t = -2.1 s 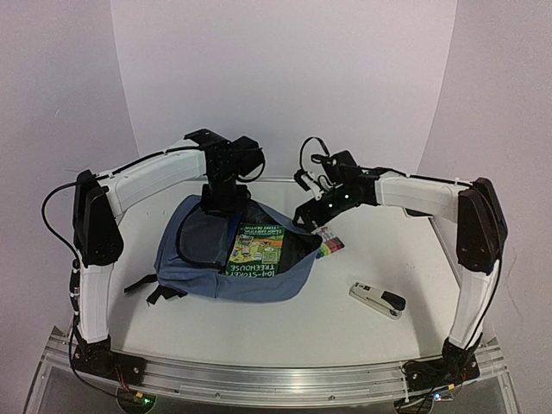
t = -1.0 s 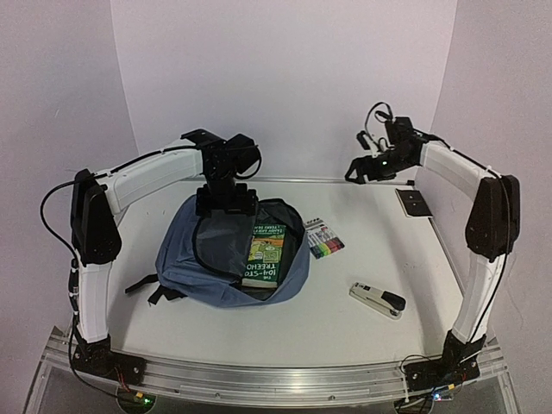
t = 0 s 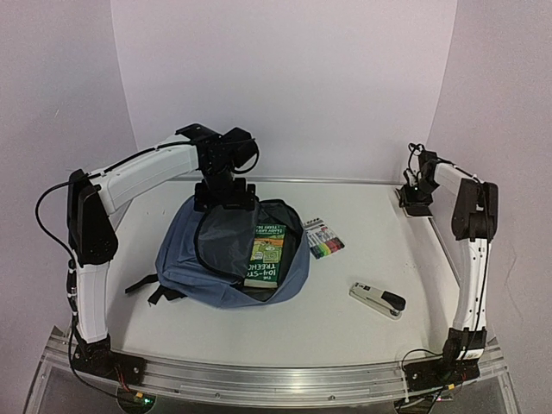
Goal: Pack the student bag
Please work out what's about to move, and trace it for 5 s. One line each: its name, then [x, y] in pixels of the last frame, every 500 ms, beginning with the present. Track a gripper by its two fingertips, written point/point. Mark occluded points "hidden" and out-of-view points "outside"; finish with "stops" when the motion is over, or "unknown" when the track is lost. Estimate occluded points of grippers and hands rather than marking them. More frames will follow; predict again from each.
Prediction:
black book with gold moon: [414, 203] [410, 207] [404, 212] [382, 227] [367, 237] [367, 237] [367, 237] [370, 236] [364, 223] [326, 198] [285, 187]
robot's left gripper: [211, 212]/[247, 211] [210, 210]/[247, 209] [213, 209]/[250, 208] [235, 185]/[270, 179] [248, 177]/[281, 168] [242, 190]/[276, 181] [242, 190]/[275, 181] [240, 190]/[273, 181] [239, 189]/[273, 181] [241, 189]/[273, 180] [214, 204]/[245, 190]
robot's right gripper: [401, 206]/[413, 206] [407, 211]/[407, 211] [399, 213]/[399, 213] [387, 169]/[387, 169] [356, 176]/[370, 173] [365, 227]/[377, 217] [361, 250]/[370, 238] [365, 244]/[366, 244] [366, 222]/[366, 222] [348, 173]/[348, 173] [297, 176]/[297, 176]

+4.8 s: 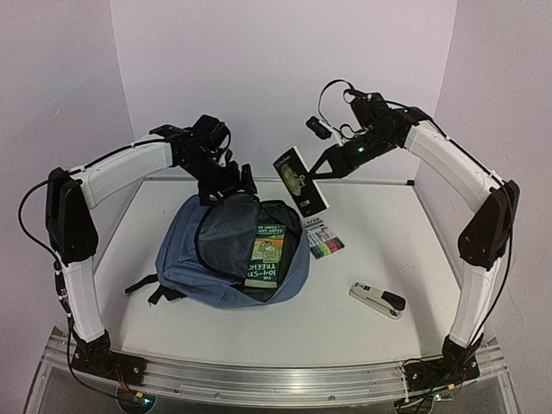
black book with gold moon: [301, 183] [274, 201] [268, 217] [268, 221] [265, 226] [264, 236] [262, 246] [260, 252] [260, 252] [260, 252] hidden
robot's left gripper: [224, 204]/[256, 192] [190, 214]/[223, 199] [185, 229]/[213, 214] [197, 236]/[222, 223] [207, 214]/[208, 214] [203, 203]/[203, 203] [213, 194]/[213, 194] [216, 219]/[238, 206] [210, 241]/[239, 227] [230, 232]/[259, 218] [172, 291]/[200, 269]
robot's right gripper: [311, 176]/[311, 176] [277, 197]/[277, 197] [275, 208]/[275, 208] [275, 210]/[275, 210] [273, 214]/[273, 214] [283, 236]/[283, 236] [278, 247]/[283, 249] [288, 209]/[304, 214] [284, 203]/[302, 203] [281, 213]/[297, 213] [288, 223]/[290, 223]

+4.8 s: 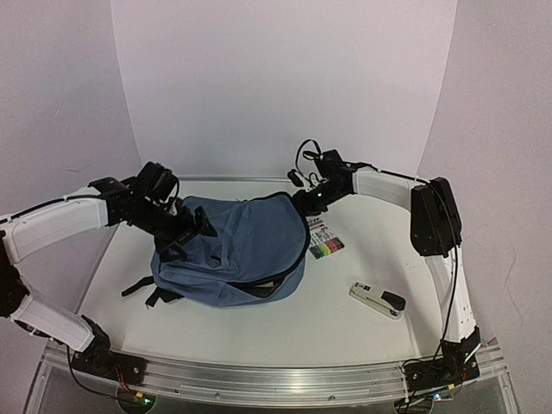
blue backpack: [229, 250] [232, 251] [234, 251] [234, 249] [234, 247] [235, 245] [237, 242] stops
robot's left gripper: [188, 256]/[217, 235] [174, 286]/[199, 264] [192, 218]/[213, 201] [172, 222]/[198, 204] [177, 237]/[203, 220] [207, 220]/[223, 207] [192, 191]/[216, 177] [245, 235]/[261, 232] [258, 247]/[270, 245] [258, 248]/[270, 247] [258, 254]/[258, 254]
robot's right gripper: [286, 216]/[292, 215] [290, 239]/[292, 239] [266, 283]/[273, 275] [303, 218]/[313, 215] [289, 239]/[300, 239] [259, 273]/[270, 272] [290, 217]/[301, 218] [298, 215]/[311, 214] [302, 214]/[317, 213] [301, 215]/[317, 214] [305, 223]/[312, 223]

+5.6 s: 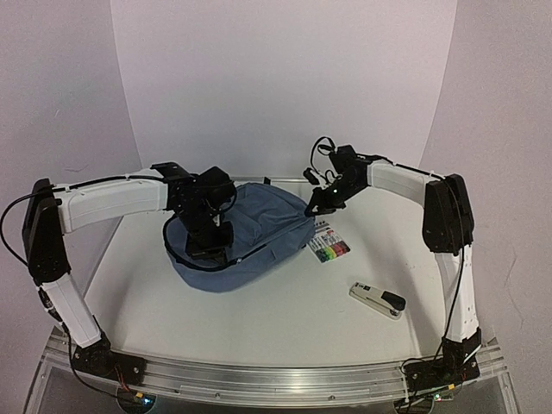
blue backpack: [238, 235] [241, 229] [241, 230] [242, 233] [244, 239] [245, 248] [251, 248] stops
pack of coloured markers: [328, 241] [328, 241] [328, 241] [329, 242] [332, 246] [336, 253] [342, 254] [346, 254] stops
robot's left gripper: [224, 265]/[225, 265] [244, 244]/[244, 244] [254, 249]/[254, 249] [251, 260]/[251, 260] [258, 297]/[258, 297] [250, 303]/[250, 303] [250, 295]/[251, 295] [237, 273]/[237, 273] [235, 274]/[235, 274] [229, 273]/[229, 273] [200, 268]/[200, 268]
robot's right gripper: [309, 213]/[310, 213] [309, 201]/[316, 200] [308, 191]/[317, 185] [249, 219]/[253, 218] [222, 245]/[225, 245] [211, 269]/[214, 266] [233, 250]/[238, 245] [278, 229]/[287, 224] [271, 276]/[271, 257] [270, 286]/[266, 267] [276, 264]/[276, 263]

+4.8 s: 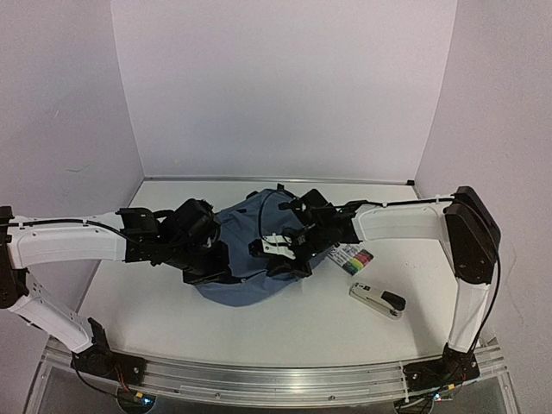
blue backpack: [257, 248] [251, 248] [261, 240] [256, 239] [258, 239] [264, 236] [267, 234] [270, 233] [276, 235] stops
robot's left gripper: [228, 273]/[229, 273] [184, 261]/[184, 261] [238, 259]/[238, 259] [249, 249]/[249, 249] [250, 247]/[250, 247] [211, 242]/[211, 242] [227, 235]/[228, 235] [229, 236]/[229, 235] [216, 233]/[216, 233] [236, 231]/[236, 231] [232, 229]/[233, 229]
robot's right gripper: [268, 273]/[268, 272] [275, 256]/[275, 255] [297, 244]/[297, 238] [270, 261]/[268, 238] [261, 274]/[261, 267] [294, 255]/[295, 254] [279, 252]/[282, 231] [250, 268]/[251, 265] [294, 262]/[294, 258] [248, 255]/[251, 239] [249, 271]/[250, 270]

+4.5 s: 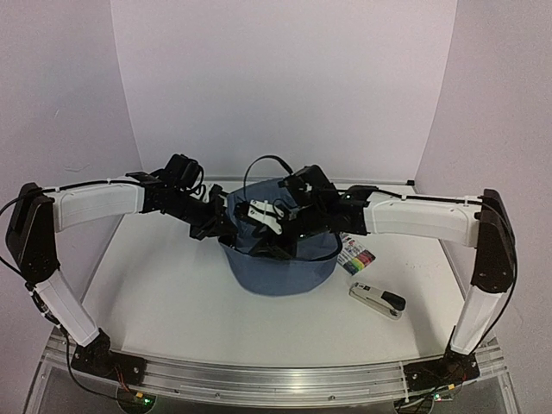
blue backpack: [279, 236] [279, 236] [279, 236] [281, 237] [283, 239] [280, 239] [279, 241] [279, 241] [257, 254] [249, 260] [250, 261]
robot's left gripper: [236, 231]/[237, 231] [233, 230]/[233, 230] [231, 229]/[231, 228] [229, 230]/[229, 230] [221, 229]/[221, 229] [222, 221]/[223, 220] [193, 217]/[218, 199] [215, 251]/[226, 244] [205, 229]/[209, 227] [197, 222]/[215, 213] [190, 245]/[200, 240]
robot's right gripper: [251, 254]/[254, 237] [248, 271]/[248, 270] [242, 254]/[247, 238] [249, 260]/[249, 259] [271, 274]/[272, 273] [258, 269]/[259, 265] [281, 215]/[300, 195] [313, 232]/[328, 221] [285, 280]/[294, 270] [287, 205]/[300, 196] [289, 247]/[301, 239]

